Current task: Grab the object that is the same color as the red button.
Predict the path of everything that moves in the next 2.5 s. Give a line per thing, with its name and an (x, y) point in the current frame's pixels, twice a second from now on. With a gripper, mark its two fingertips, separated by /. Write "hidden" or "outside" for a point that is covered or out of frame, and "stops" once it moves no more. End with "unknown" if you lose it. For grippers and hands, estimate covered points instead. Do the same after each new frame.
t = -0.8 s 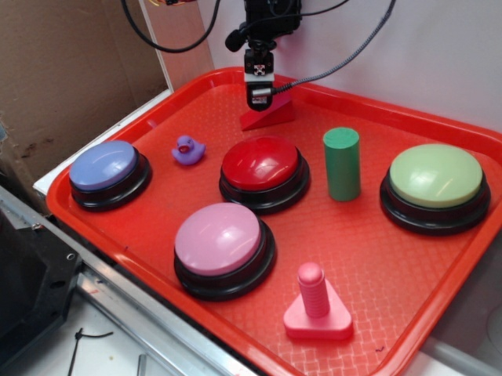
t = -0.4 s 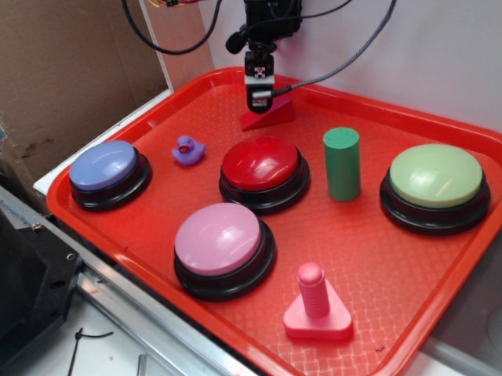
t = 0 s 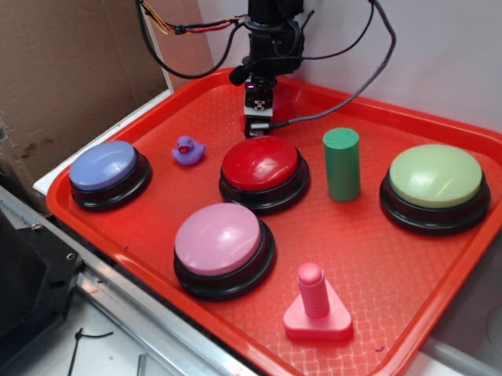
red triangular block: (271, 113) (269, 112) (254, 87) hidden hidden hidden
black robot gripper: (258, 140)/(259, 111) (258, 135)/(257, 115) (247, 111)/(243, 94) outside outside outside

